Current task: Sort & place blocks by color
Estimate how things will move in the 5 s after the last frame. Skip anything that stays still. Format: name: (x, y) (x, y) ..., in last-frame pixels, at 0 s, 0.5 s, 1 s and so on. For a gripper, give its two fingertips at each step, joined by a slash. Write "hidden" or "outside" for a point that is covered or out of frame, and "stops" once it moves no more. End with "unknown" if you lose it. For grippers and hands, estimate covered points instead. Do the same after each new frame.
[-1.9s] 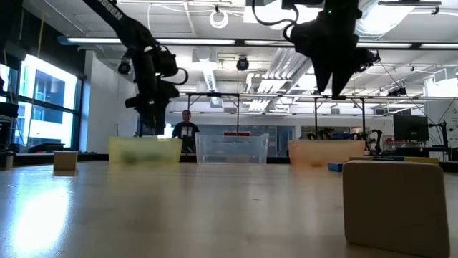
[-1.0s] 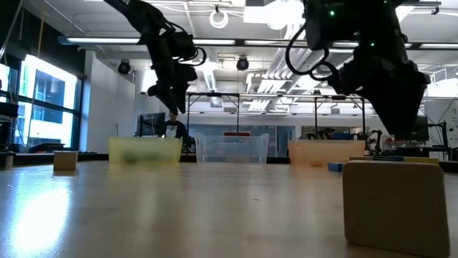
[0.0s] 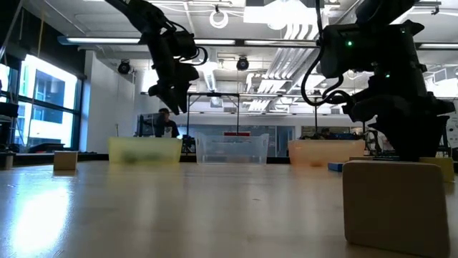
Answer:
yellow block: (436, 170) (442, 170) (429, 165) (342, 134) (308, 122) (317, 136) (320, 149) (319, 157) stops
robot's left gripper: (178, 114)/(185, 112) (179, 114)/(185, 112) (179, 114)/(185, 112) (181, 113)/(186, 112) (181, 113)/(188, 111) (181, 114)/(189, 111) (180, 114)/(190, 111) (180, 114)/(190, 111) (178, 114)/(188, 111) (163, 116)/(174, 111) (145, 113)/(151, 110)
robot's right gripper: (412, 169)/(428, 166) (422, 170)/(440, 168) (411, 163)/(422, 163) (324, 127)/(332, 129) (298, 115)/(302, 117) (311, 131)/(315, 132) (323, 146)/(327, 147) (322, 146)/(329, 147) (318, 136)/(327, 137) (311, 127)/(319, 129) (318, 130)/(326, 132)

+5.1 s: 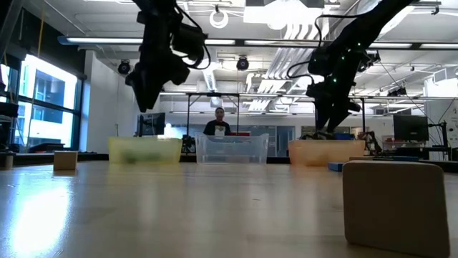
plain wooden block: (65, 161) (65, 161) (65, 161) (65, 161) (65, 161) (64, 161) (112, 133) (188, 82) (197, 70) (207, 58) (214, 46)
robot's left gripper: (143, 112)/(149, 109) (108, 117)/(113, 116) (76, 136)/(78, 137) (68, 149)/(70, 151) (65, 158)/(67, 160) (64, 160)/(65, 161) (114, 134)/(117, 129) (187, 87)/(191, 77) (208, 66)/(210, 56) (211, 58)/(212, 48) (213, 53)/(214, 43)
robot's right gripper: (319, 130)/(327, 133) (310, 128)/(319, 132) (302, 125)/(311, 130) (300, 124)/(309, 129) (300, 124)/(309, 129) (301, 124)/(309, 129) (286, 112)/(293, 121) (255, 86)/(257, 97) (232, 58)/(232, 65) (228, 49)/(228, 54) (225, 41)/(224, 48)

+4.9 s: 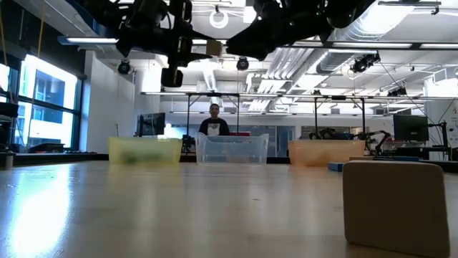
plain wooden block: (214, 48) (214, 40) (215, 33) (217, 32) (221, 42) (231, 67) (237, 98) (239, 128) (242, 141) (245, 150) (244, 158)
robot's left gripper: (212, 54)/(214, 44) (212, 47)/(213, 36) (214, 41)/(215, 29) (216, 39)/(217, 28) (217, 49)/(219, 34) (213, 65)/(216, 47) (211, 69)/(215, 54) (201, 89)/(208, 76) (184, 111)/(194, 100) (175, 119)/(186, 109) (167, 124)/(179, 116)
robot's right gripper: (226, 44)/(226, 51) (220, 35)/(221, 45) (214, 30)/(217, 38) (213, 29)/(215, 34) (218, 41)/(219, 44) (231, 64)/(234, 66) (237, 98)/(239, 99) (235, 128)/(237, 129) (238, 141)/(241, 142) (240, 146)/(244, 146) (243, 128)/(248, 130)

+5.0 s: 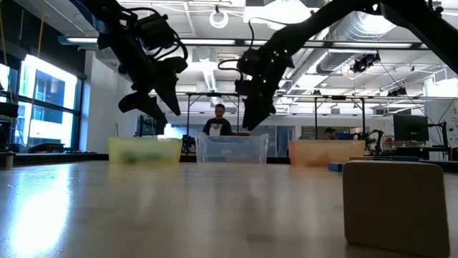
long blue block: (341, 167) (341, 167) (341, 167) (341, 167) (341, 167) (341, 167) (341, 167) (341, 167) (341, 167) (342, 168) (318, 154)
robot's left gripper: (167, 124)/(179, 116) (161, 126)/(169, 121) (154, 128)/(160, 125) (154, 128)/(159, 126) (154, 128)/(159, 126) (155, 127)/(160, 125) (158, 126)/(163, 124) (158, 126)/(164, 123) (158, 126)/(164, 123) (158, 126)/(164, 123) (160, 126)/(166, 121)
robot's right gripper: (243, 128)/(248, 130) (248, 115)/(254, 121) (251, 107)/(260, 114) (272, 112)/(284, 112) (304, 115)/(313, 108) (344, 128)/(351, 118) (337, 132)/(352, 130) (328, 145)/(350, 147) (329, 161)/(350, 161) (336, 173)/(349, 172) (337, 171)/(343, 170)

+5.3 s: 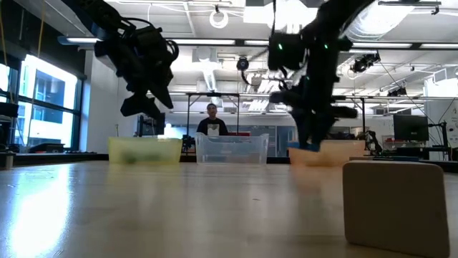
long blue block: (303, 146) (273, 106) (242, 65) (225, 40) (228, 57) (230, 69) (227, 69) (224, 67) (224, 68) (222, 74) (212, 90)
robot's left gripper: (164, 121)/(171, 109) (166, 110)/(174, 93) (187, 93)/(196, 73) (201, 79)/(210, 59) (211, 69)/(220, 47) (214, 74)/(224, 53) (214, 77)/(224, 57) (216, 72)/(223, 60) (219, 68)/(220, 65) (218, 71)/(220, 67) (207, 89)/(209, 86)
robot's right gripper: (303, 149)/(309, 150) (253, 97)/(258, 99) (231, 56)/(233, 57) (230, 48)/(228, 48) (237, 67)/(235, 66) (237, 76)/(236, 76) (233, 76)/(233, 76) (229, 74)/(229, 74) (229, 75)/(229, 75) (228, 74)/(228, 74) (229, 78)/(231, 77)

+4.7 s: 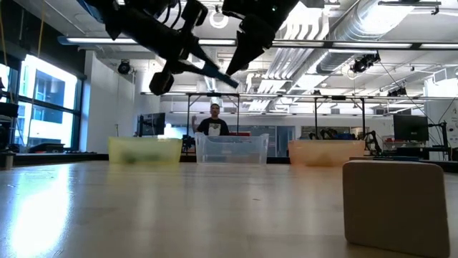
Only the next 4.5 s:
long blue block: (220, 76) (204, 97) (183, 109) (168, 122) (155, 136) (153, 150) (152, 158) stops
robot's left gripper: (216, 75)/(217, 72) (200, 97)/(202, 95) (180, 107)/(181, 106) (157, 123)/(159, 122) (153, 132)/(157, 130) (153, 128)/(160, 125) (163, 98)/(169, 92) (170, 88)/(176, 81) (172, 88)/(178, 79) (177, 85)/(183, 74)
robot's right gripper: (228, 75)/(229, 74) (231, 80)/(234, 80) (229, 81)/(237, 83) (228, 80)/(239, 84) (246, 91)/(260, 96) (271, 96)/(286, 101) (317, 105)/(326, 106) (373, 128)/(374, 124) (366, 120)/(372, 122) (350, 124)/(361, 130)

